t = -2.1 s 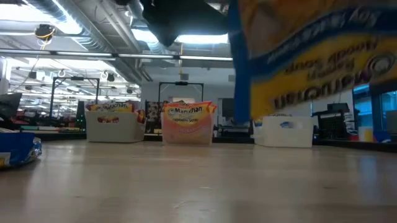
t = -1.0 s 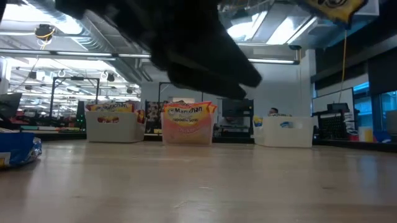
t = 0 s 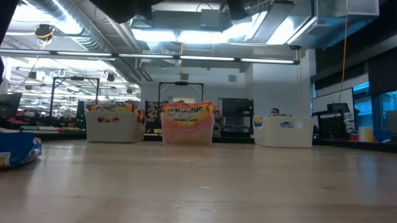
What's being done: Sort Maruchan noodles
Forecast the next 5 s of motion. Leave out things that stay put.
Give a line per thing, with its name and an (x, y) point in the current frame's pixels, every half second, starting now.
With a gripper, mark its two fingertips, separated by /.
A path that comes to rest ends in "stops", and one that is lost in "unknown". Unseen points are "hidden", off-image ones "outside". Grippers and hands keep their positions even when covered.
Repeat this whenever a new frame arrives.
blue and yellow soy sauce ramen packet: hidden hidden hidden (224, 76) (224, 58) (250, 44) (284, 22) (274, 7) (244, 4) (231, 6) (233, 15)
left gripper: outside outside outside (205, 94)/(197, 87) (207, 73)/(199, 68) (196, 47)/(189, 45) (194, 16)/(189, 19) (232, 22)/(227, 27) (239, 1)/(234, 6) outside (239, 5)/(234, 15)
right gripper: outside outside outside (267, 21)/(254, 40) (231, 45)/(233, 46) (249, 39)/(254, 37) (288, 22)/(293, 20) outside outside outside outside

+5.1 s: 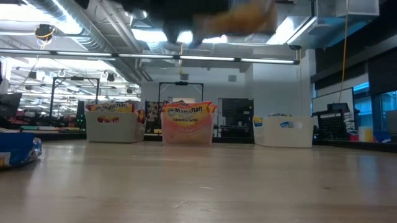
blue and yellow soy sauce ramen packet: (233, 17) (232, 29) (231, 40) (244, 47) (276, 49) (286, 65) (283, 91) (280, 117) (281, 126) (279, 127) (279, 129)
left gripper: (239, 5)/(234, 15) (233, 24)/(228, 32) (227, 43)/(221, 48) (216, 50)/(212, 56) (199, 40)/(198, 51) (192, 38)/(193, 50) (193, 41)/(194, 53) (195, 43)/(194, 55) (195, 44)/(194, 56) (196, 42)/(195, 54) (200, 36)/(198, 51)
right gripper: outside outside outside (235, 40)/(240, 38) (270, 44)/(274, 43) (283, 62)/(286, 61) (280, 89)/(283, 87) (278, 115)/(280, 114) (280, 124)/(282, 122) (272, 109)/(275, 106) (259, 71)/(263, 68)

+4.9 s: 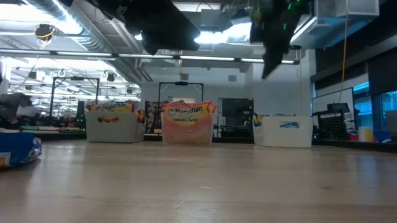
blue and yellow soy sauce ramen packet: (12, 149) (12, 149) (12, 149) (12, 149) (14, 149) (21, 148) (33, 150) (56, 149) (65, 148) (64, 138) (68, 126)
left gripper: (200, 33)/(199, 47) (198, 50)/(195, 65) (61, 79)/(55, 84) outside outside outside outside outside outside outside outside
right gripper: (262, 79)/(266, 75) (246, 38)/(251, 40) (228, 33)/(232, 38) (107, 68)/(127, 86) (45, 124)/(73, 132) (37, 160)/(56, 159) (24, 146)/(45, 152) (80, 117)/(102, 123) (85, 122)/(118, 128) (85, 129)/(107, 135) (105, 121)/(114, 129)

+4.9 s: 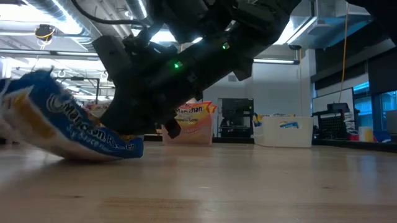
blue and yellow soy sauce ramen packet: (65, 121) (81, 146) (81, 146) (81, 146) (83, 146) (84, 147) (77, 139) (69, 131) (79, 133) (129, 70) (204, 17)
left gripper: outside outside outside (47, 126)/(41, 131) (43, 129)/(37, 134) (41, 128)/(35, 134) (28, 130)/(22, 135) (16, 131)/(10, 136) outside (43, 31)/(37, 37) (113, 29)/(110, 34)
right gripper: (98, 124)/(108, 134) (132, 108)/(136, 108) (159, 127)/(166, 129) (120, 105)/(138, 123) (116, 118)/(140, 131) (116, 126)/(138, 144) (92, 119)/(117, 146) (67, 111)/(96, 149) (85, 107)/(100, 131) (140, 49)/(150, 67) (192, 7)/(199, 15)

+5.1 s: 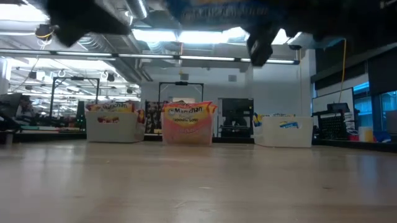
blue and yellow soy sauce ramen packet: (220, 7) hidden hidden hidden hidden hidden hidden hidden hidden (183, 9) (181, 14)
left gripper: (131, 28)/(128, 33) outside outside outside outside outside outside outside outside (182, 5)/(176, 2) (181, 12)/(175, 7)

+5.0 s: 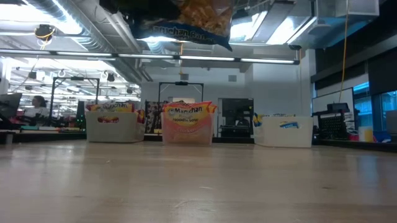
blue and yellow soy sauce ramen packet: (181, 14) (180, 15) (212, 5) (260, 29) (284, 72) (280, 99) (280, 105) (284, 111) (287, 118) (288, 126) (287, 127)
left gripper: (181, 12)/(175, 7) (179, 14)/(174, 9) outside outside (149, 9)/(145, 13) (152, 14)/(147, 17) stops
right gripper: outside outside outside (278, 42)/(282, 40) (283, 71)/(286, 69) (278, 98)/(281, 96) (278, 104)/(281, 102) (283, 110)/(286, 108) (288, 117)/(291, 115) (290, 125)/(293, 123) (284, 110)/(287, 108)

